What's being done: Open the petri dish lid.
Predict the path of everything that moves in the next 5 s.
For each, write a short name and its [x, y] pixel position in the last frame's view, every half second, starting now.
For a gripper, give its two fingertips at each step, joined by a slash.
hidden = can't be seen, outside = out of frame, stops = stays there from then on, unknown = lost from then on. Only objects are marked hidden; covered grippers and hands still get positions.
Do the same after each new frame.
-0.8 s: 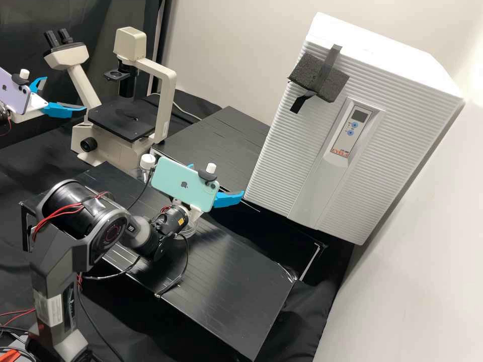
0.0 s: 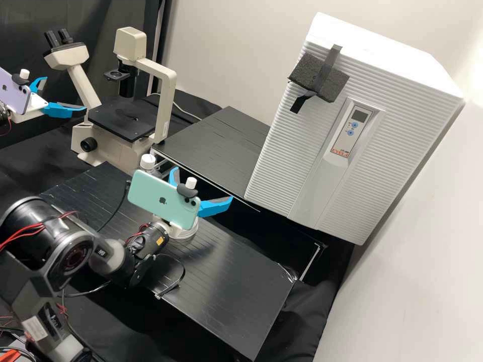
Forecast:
clear petri dish lid: [179, 221] [179, 221] [179, 221] [179, 221] [179, 221] [179, 221] [179, 221] [178, 220] [174, 217] [183, 218] [199, 226]
robot's right gripper: [228, 203]/[176, 173] [207, 218]/[153, 190] [204, 214]/[148, 189] [206, 221]/[151, 196] [208, 223]/[155, 197] [210, 230]/[158, 204] [208, 226]/[163, 205] [207, 225]/[162, 204] [204, 222]/[158, 202] [197, 214]/[149, 197] [227, 240]/[184, 208]

